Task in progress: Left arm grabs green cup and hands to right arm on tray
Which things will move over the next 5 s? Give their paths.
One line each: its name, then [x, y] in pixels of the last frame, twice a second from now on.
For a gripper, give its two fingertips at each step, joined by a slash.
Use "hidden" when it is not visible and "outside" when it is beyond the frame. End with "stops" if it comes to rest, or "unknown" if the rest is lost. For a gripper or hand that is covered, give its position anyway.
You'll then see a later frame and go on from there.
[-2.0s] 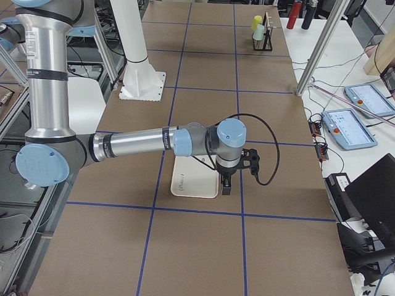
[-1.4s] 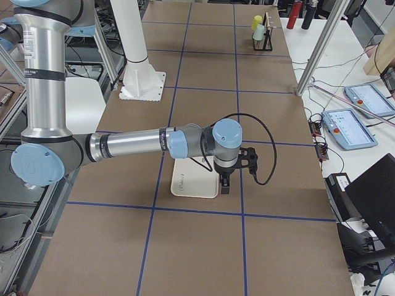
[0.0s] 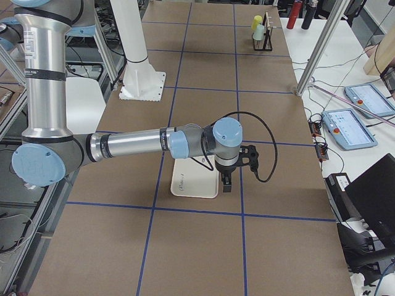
pale green cup: [259, 33] [259, 33] [259, 33] [259, 33] [259, 33] [259, 33] [259, 33] [259, 33] [259, 33] [255, 27] [251, 19]
robot's left gripper: outside/[219, 3] [229, 12]/[228, 17] [239, 21]/[239, 27] [247, 24]/[246, 30] [253, 27]/[252, 34] [256, 27]/[255, 34] [258, 27]/[257, 34] [258, 27]/[258, 34] [259, 28]/[258, 33] [257, 20]/[256, 25] [250, 14]/[249, 19]
robot's right gripper: [224, 167]/[226, 188] [224, 164]/[228, 184] [223, 160]/[228, 179] stops

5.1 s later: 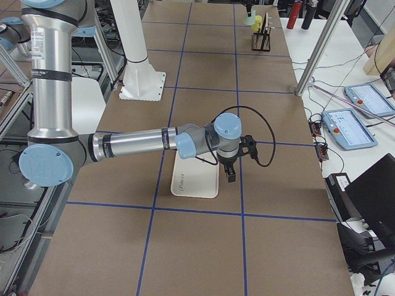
pale green cup: [250, 17] [245, 21] [239, 24] [234, 25] [229, 25] [226, 25] [227, 23] [226, 22] [224, 23] [221, 23] [219, 24]
robot's left gripper: [249, 13]/[249, 18] [245, 14]/[245, 17] [238, 21]/[240, 21] [234, 24]/[238, 20] [224, 29]/[229, 21] [223, 27]/[229, 16] [225, 24]/[232, 13] [221, 26]/[228, 15] [218, 26]/[225, 15] stops
robot's right gripper: [224, 160]/[229, 178] [229, 146]/[234, 164] [234, 109]/[236, 125] [231, 76]/[230, 93] [228, 59]/[227, 76] [228, 44]/[226, 62] [224, 32]/[219, 50] [219, 26]/[214, 44] [220, 26]/[215, 43] [220, 26]/[215, 42] [217, 25]/[214, 37]

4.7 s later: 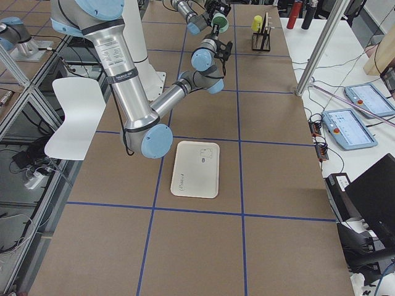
pale green cup: [220, 23] [218, 24] [217, 25] [217, 27] [217, 30] [219, 44] [223, 74] [215, 110] [208, 146] [203, 159] [199, 165]
robot's left gripper: [216, 25]/[223, 14] [215, 27]/[222, 16] [214, 28]/[220, 17] [212, 30]/[221, 15] [212, 28]/[221, 12] [221, 26]/[229, 10] [227, 34]/[235, 20] [230, 43]/[236, 34] [231, 46]/[237, 38] [235, 40]/[240, 38] [228, 27]/[230, 31]
robot's right gripper: [219, 25]/[215, 40] [217, 25]/[214, 36] [216, 27]/[215, 32] [215, 28]/[214, 29] [215, 31]/[214, 32] [217, 49]/[217, 49] [221, 81]/[221, 82] [211, 125]/[210, 126] [203, 154]/[203, 155] [203, 172]/[203, 173] [199, 169]/[199, 170]

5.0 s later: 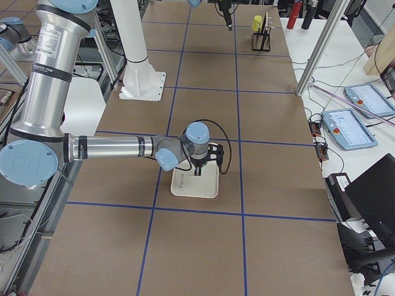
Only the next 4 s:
robot's left gripper: [229, 28]/[231, 31] [227, 24]/[229, 29] [227, 23]/[229, 28] [228, 20]/[229, 25] [226, 9]/[224, 15] outside outside stops
robot's right gripper: [199, 169]/[199, 170] [200, 168]/[200, 169] [201, 166]/[201, 172] [204, 155]/[204, 171] [217, 156]/[217, 175] [228, 158]/[230, 178] [225, 162]/[227, 182] [222, 165]/[224, 185] [222, 165]/[224, 185]

